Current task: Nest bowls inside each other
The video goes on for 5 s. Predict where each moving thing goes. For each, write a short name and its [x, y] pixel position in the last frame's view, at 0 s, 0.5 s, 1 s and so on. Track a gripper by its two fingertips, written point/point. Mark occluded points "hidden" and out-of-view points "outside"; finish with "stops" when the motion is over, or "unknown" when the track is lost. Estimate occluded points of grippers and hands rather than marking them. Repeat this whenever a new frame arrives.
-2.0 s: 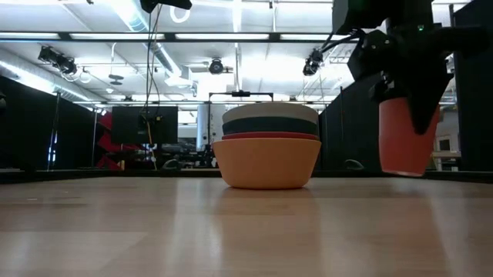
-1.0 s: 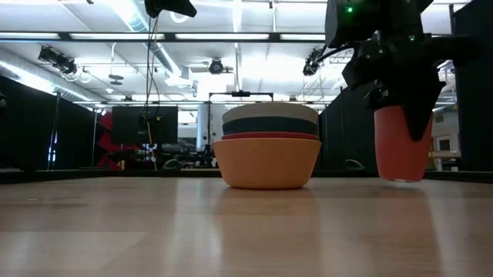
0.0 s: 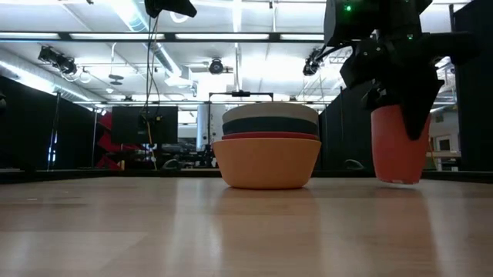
red cup: [400, 144] [391, 151] stops
robot's left gripper: [195, 16]/[195, 16] [195, 16]/[195, 15] [195, 16]/[195, 16] [195, 16]/[195, 16] [196, 13]/[196, 13] [104, 23]/[104, 22] outside outside outside outside outside
robot's right gripper: [414, 138]/[412, 139] [416, 145]/[410, 147] [409, 134]/[400, 138] [422, 123]/[408, 130] [345, 66]/[344, 78] outside/[324, 10] [324, 0]/[326, 13] [325, 5]/[328, 18] [328, 8]/[331, 21] [330, 11]/[334, 22] [330, 15]/[333, 25]

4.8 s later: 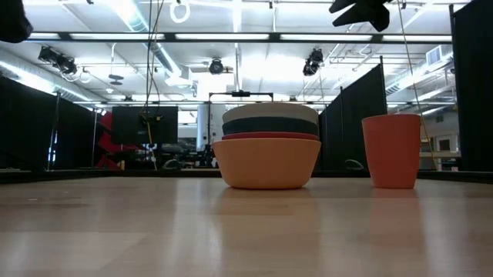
dark teal cup: hidden hidden hidden [39, 42] [148, 49] [143, 82] [138, 112] [134, 132] [126, 146] [131, 148] [130, 149]
robot's left gripper: outside outside outside [67, 54]/[67, 54] [136, 70]/[136, 70] [123, 89]/[123, 89] [132, 114]/[132, 114] [133, 133]/[133, 133] [125, 145]/[125, 145] [131, 148]/[131, 148] [128, 150]/[128, 150]

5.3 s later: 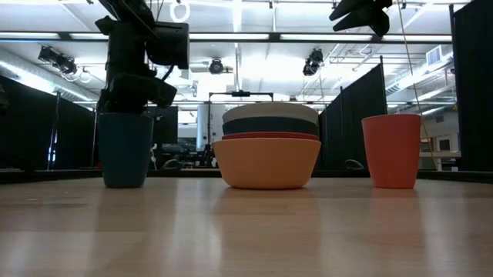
dark teal cup: [125, 150] [124, 150] [125, 150] [128, 150] [131, 150] [131, 150] [136, 150] stops
robot's left gripper: [122, 154]/[122, 154] [120, 156]/[121, 156] [123, 156]/[124, 156] [128, 156]/[131, 155] [143, 148]/[147, 146] [138, 148]/[142, 146] [144, 125]/[148, 123] [156, 96]/[159, 93] [169, 47]/[172, 42] [181, 19]/[181, 19] [163, 15]/[163, 15]
robot's right gripper: [330, 21]/[334, 30] [330, 21]/[334, 30] [330, 21]/[334, 30] [330, 21]/[334, 31] [330, 21]/[334, 30] [330, 21]/[334, 31] [330, 20]/[334, 31] [330, 20]/[334, 30] [355, 4]/[357, 13] outside outside

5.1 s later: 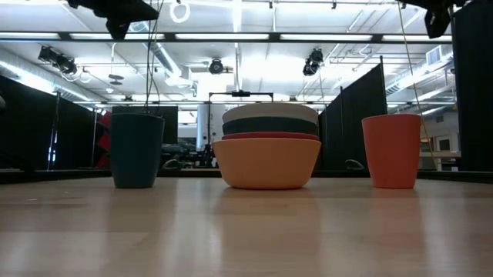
robot's left gripper: [159, 16]/[159, 16] [157, 9]/[157, 9] outside outside outside [153, 4]/[153, 4] [149, 26]/[149, 26] [144, 38]/[144, 38] [143, 43]/[143, 43] stops
robot's right gripper: outside outside outside outside outside outside [410, 9]/[410, 9] [408, 18]/[408, 18] [408, 28]/[408, 28] [400, 38]/[400, 38] [391, 40]/[391, 40]

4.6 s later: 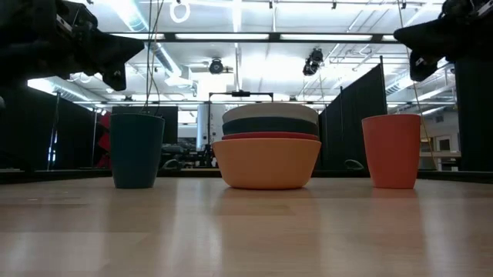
robot's left gripper: [143, 43]/[143, 43] [143, 44]/[143, 44] [143, 52]/[143, 52] stops
robot's right gripper: [397, 38]/[397, 38] [391, 40]/[391, 40] [390, 56]/[390, 56] stops

